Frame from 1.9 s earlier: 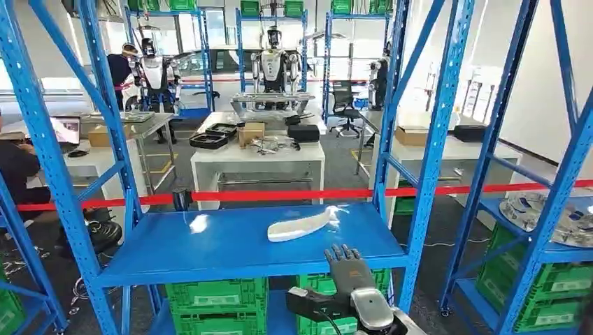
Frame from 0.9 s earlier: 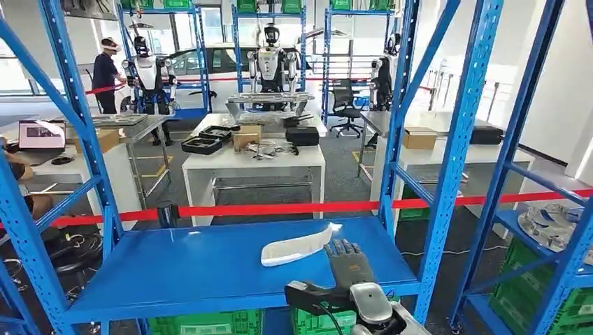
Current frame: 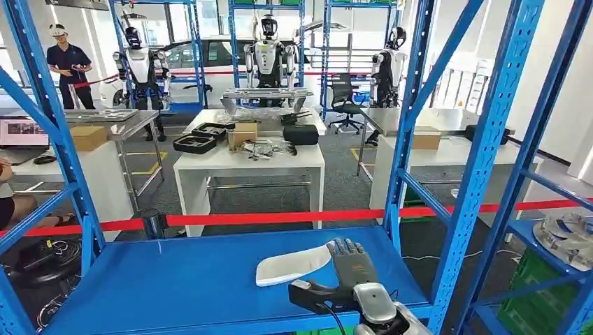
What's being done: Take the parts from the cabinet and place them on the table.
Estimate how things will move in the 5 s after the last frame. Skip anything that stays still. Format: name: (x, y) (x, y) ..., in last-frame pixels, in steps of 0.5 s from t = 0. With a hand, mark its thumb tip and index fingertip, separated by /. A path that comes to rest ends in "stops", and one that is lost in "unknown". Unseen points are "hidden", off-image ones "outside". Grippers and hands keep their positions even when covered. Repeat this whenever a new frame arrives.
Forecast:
white curved plastic part: (297, 263) (277, 274) (277, 283) (279, 292) (294, 296) (280, 311) (293, 317) (295, 321) stops
right robot hand: (309, 282)/(329, 243) (286, 283)/(309, 244) (271, 287)/(294, 246) (259, 292)/(282, 250) (258, 300)/(281, 258) (258, 304)/(280, 263) (260, 315)/(277, 272) (260, 326)/(274, 279) (257, 332)/(267, 284) (255, 334)/(253, 304) outside

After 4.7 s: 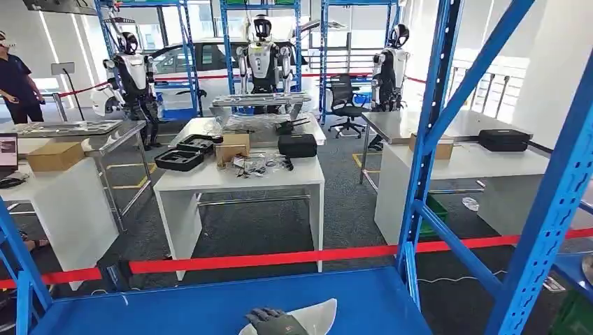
right robot hand: (254, 334)/(247, 317) outside outside outside outside (269, 334)/(276, 330) (272, 334)/(279, 332) outside outside outside outside

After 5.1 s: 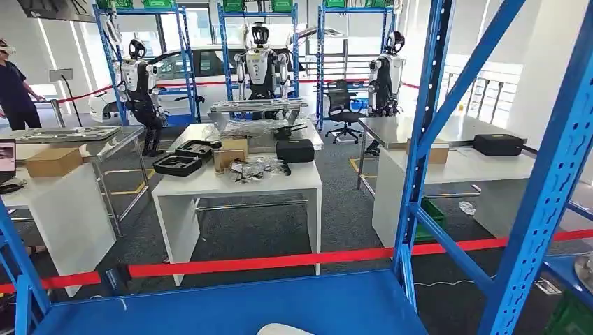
white curved plastic part: (287, 333) (292, 331) (300, 331) (303, 329) (293, 330) (294, 332) (305, 332) (315, 333) (313, 333) (303, 323) (296, 297)
right robot hand: outside (265, 333)/(274, 324) (272, 334)/(271, 309) (278, 334)/(279, 319) (284, 334)/(291, 330) (288, 334)/(298, 334) (290, 334)/(299, 334) (291, 334)/(301, 333) (290, 334)/(301, 332) (287, 328)/(297, 321) (281, 309)/(288, 292)

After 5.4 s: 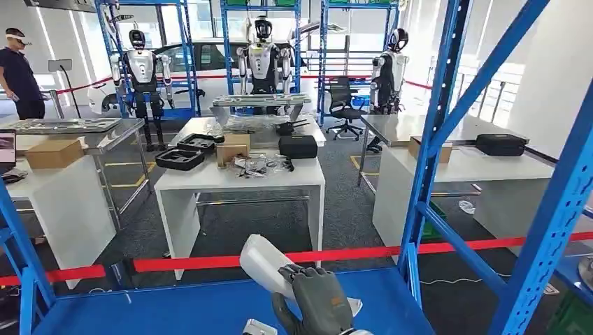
white curved plastic part: (290, 277) (291, 282) (292, 286) (291, 289) (292, 289) (294, 292) (295, 297) (288, 292) (280, 289) (271, 290) (267, 295)
right robot hand: (276, 294)/(281, 269) (276, 301)/(280, 276) (277, 304)/(280, 280) (276, 306)/(279, 282) (276, 305)/(279, 281) (278, 308)/(282, 284) (279, 313)/(282, 289) (273, 308)/(277, 283) (266, 305)/(268, 281) (257, 307)/(259, 283) (252, 312)/(254, 287)

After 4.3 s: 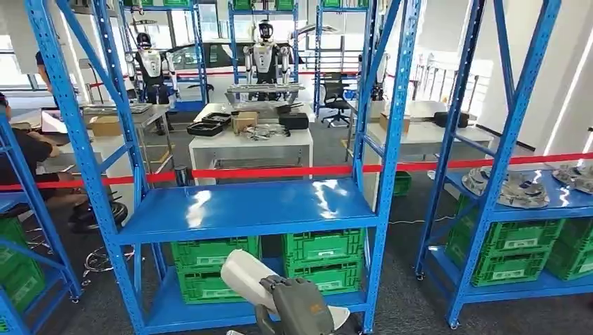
white curved plastic part: (273, 289) (269, 293) (264, 297) (265, 299) (259, 305) (272, 309) (275, 312) (273, 316) (271, 317) (267, 315) (263, 313)
right robot hand: (259, 305)/(261, 281) (254, 310)/(256, 286) (249, 315)/(251, 290) (250, 317)/(250, 292) (245, 323)/(244, 298) (257, 326)/(257, 301) (259, 329)/(259, 305) (258, 333)/(258, 309) (255, 334)/(255, 310) (251, 333)/(251, 309) (247, 332)/(247, 308)

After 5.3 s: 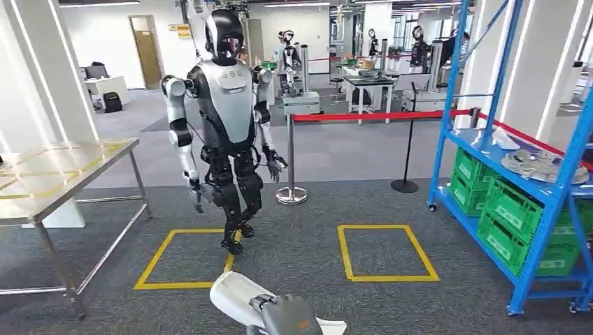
white curved plastic part: (267, 309) (252, 308) (275, 317) (273, 316) (272, 315) (270, 313) (263, 311) (270, 312) (289, 311) (290, 301) (297, 285)
right robot hand: (251, 327)/(251, 302) (237, 329)/(236, 304) (258, 333)/(258, 309) (257, 333)/(257, 309) (255, 333)/(255, 308) (252, 331)/(252, 306) (246, 331)/(246, 306) (253, 332)/(254, 307) (273, 328)/(274, 304) (275, 317)/(277, 293) (282, 299)/(285, 275)

